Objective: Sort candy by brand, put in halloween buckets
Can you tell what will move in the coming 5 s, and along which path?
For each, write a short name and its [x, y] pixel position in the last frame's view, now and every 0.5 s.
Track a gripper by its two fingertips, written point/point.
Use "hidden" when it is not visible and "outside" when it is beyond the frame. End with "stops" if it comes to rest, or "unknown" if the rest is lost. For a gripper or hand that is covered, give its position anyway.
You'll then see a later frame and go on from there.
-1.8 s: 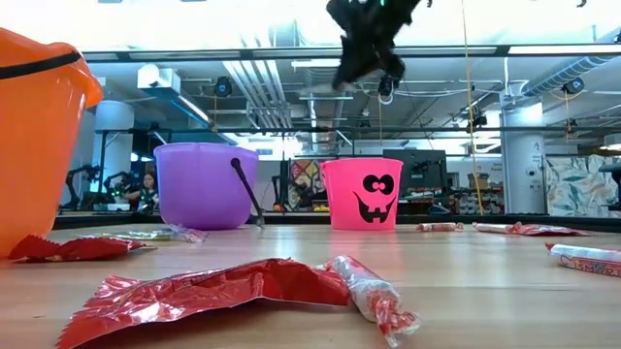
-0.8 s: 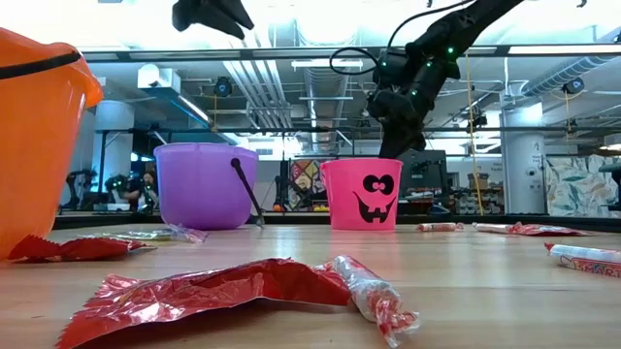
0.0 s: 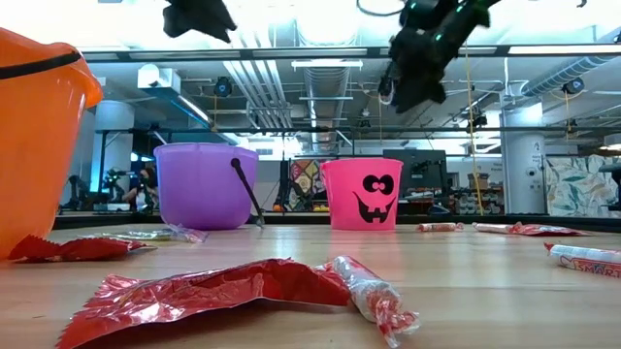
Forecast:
red candy packet: [545, 230] [545, 230] [545, 230] [545, 230] [544, 227] [423, 114] hidden hidden hidden [205, 114] hidden
robot's left gripper: [227, 41]/[230, 32] [217, 60]/[219, 53] [214, 56]/[216, 49] [216, 54]/[218, 47] [224, 48]/[226, 40] [260, 0]/outside outside outside outside [225, 89]/[226, 88] [209, 141]/[212, 140]
robot's right gripper: [394, 107]/[398, 113] [477, 110]/[488, 114] [531, 195]/[552, 193] [540, 242]/[559, 239] [543, 239]/[544, 239] [421, 97]/[421, 97] outside outside outside [327, 33]/[328, 53] [328, 81]/[331, 99]

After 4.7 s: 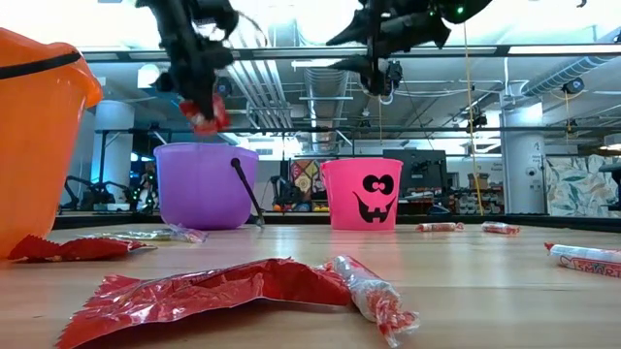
Smarties candy roll: [501, 228] [501, 228] [501, 228] [501, 228] [501, 228] [502, 229] [489, 201] [383, 30] [359, 17] [335, 5] [314, 6]
robot's left gripper: [207, 120]/[208, 119] [206, 147]/[210, 146] [215, 104]/[219, 103] [233, 0]/outside outside [245, 7]/outside [245, 6]/outside outside outside outside outside
robot's right gripper: [327, 51]/[329, 70] [329, 94]/[333, 112] [347, 85]/[351, 105] [461, 147]/[474, 152] [514, 216]/[530, 215] [491, 239]/[502, 239] [479, 205]/[481, 206] [380, 36]/[380, 39] outside outside/[325, 1] [326, 6]/[326, 21]

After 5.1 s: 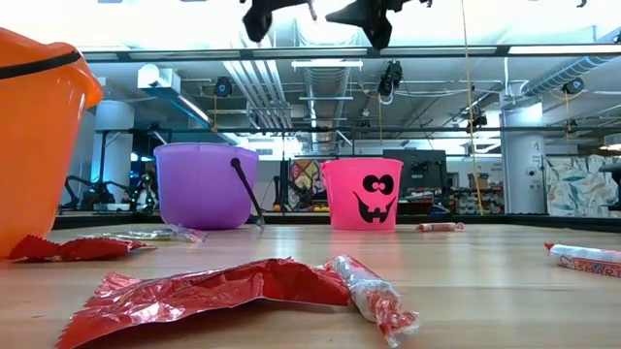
Smarties candy roll: [310, 7] hidden [5, 14] hidden hidden hidden hidden hidden hidden hidden hidden
red candy in clear wrapper: [186, 234] [186, 234] [186, 234] [186, 234] [186, 234] [186, 234] [186, 234] [187, 233] [191, 227] [222, 187] [315, 100]
robot's left gripper: outside outside outside [35, 11]/outside outside outside outside outside outside outside outside
robot's right gripper: [326, 3]/[326, 23] [339, 33]/[341, 54] [342, 50]/[344, 70] [367, 63]/[373, 88] [336, 82]/[346, 103] [252, 129]/[265, 141] [203, 189]/[224, 196] [188, 252]/[214, 252] [214, 260]/[217, 259] [249, 180]/[249, 181] [348, 99]/[348, 99]

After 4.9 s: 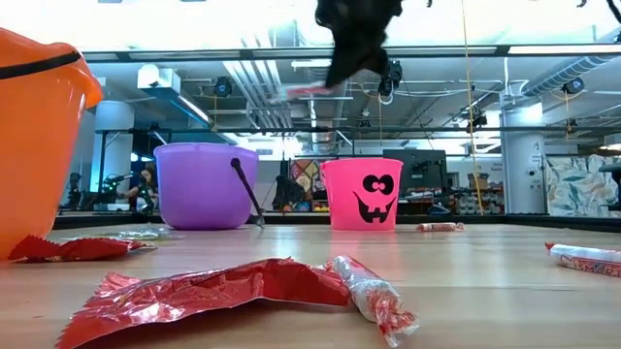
red candy in clear wrapper: [305, 91] [358, 134] hidden hidden hidden hidden hidden hidden hidden hidden hidden
Smarties candy roll: [440, 227] [440, 227] [440, 227] [440, 227] [440, 227] [441, 227] [448, 227] [451, 220] [418, 140] [377, 84] [342, 49]
robot's left gripper: outside outside [208, 2]/outside [214, 10]/outside [230, 15]/[234, 4] [233, 15]/[237, 6] [233, 16]/[237, 7] [233, 16]/[237, 8] [245, 11]/outside [288, 11]/outside outside
robot's right gripper: [330, 95]/[330, 95] [381, 132]/[381, 132] [383, 142]/[383, 142] [385, 137]/[388, 140] [435, 113]/[438, 119] [439, 186]/[436, 188] [448, 235]/[447, 232] [459, 241]/[459, 241] [423, 147]/[423, 148] [343, 27]/[342, 29] [314, 13]/[314, 15]

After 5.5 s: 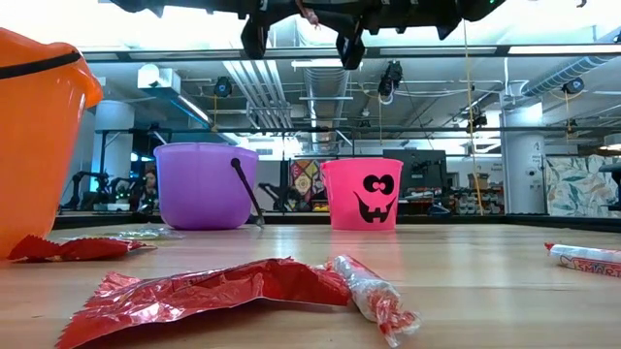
red candy packet: hidden hidden hidden hidden hidden hidden hidden hidden [357, 51] [319, 29] [282, 20]
robot's left gripper: outside outside outside [34, 33]/[20, 15] [120, 5]/outside outside outside outside outside outside [269, 13]/outside
robot's right gripper: [304, 13]/[303, 15] [311, 25]/[309, 51] [317, 39]/[316, 68] [331, 58]/[334, 89] [494, 56]/[503, 94] outside outside outside [385, 77]/[386, 79] [307, 14]/[308, 15] [288, 13]/[289, 15]

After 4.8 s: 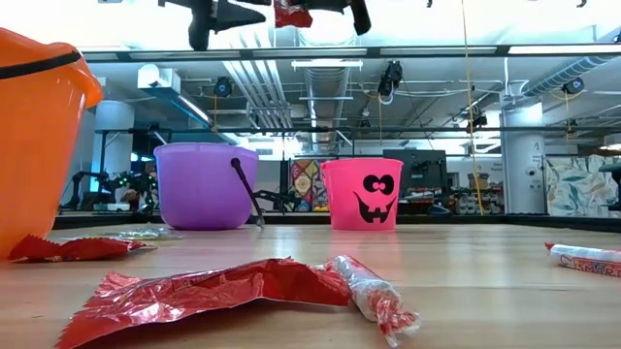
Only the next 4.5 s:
red candy packet: [291, 12] [268, 32] [244, 52] [230, 64] hidden hidden hidden hidden hidden hidden
Smarties candy roll: [592, 260] [592, 260] [592, 260] [592, 260] [592, 260] [592, 260] [592, 260] [592, 260] [588, 259] [539, 205]
robot's left gripper: [265, 14]/[270, 1] [280, 17]/[285, 7] [275, 12]/[275, 12] [193, 109]/[194, 109] [191, 125]/[200, 121] [223, 52]/[229, 43] [236, 20]/[237, 5] outside outside [250, 6]/outside
robot's right gripper: [295, 8]/[295, 9] [282, 11]/[283, 13] [285, 13]/[289, 21] [305, 54]/[316, 66] [310, 61]/[321, 73] [374, 89]/[385, 107] [523, 103]/[538, 125] [577, 210]/[592, 227] [589, 284]/[594, 290] [549, 261]/[549, 262]

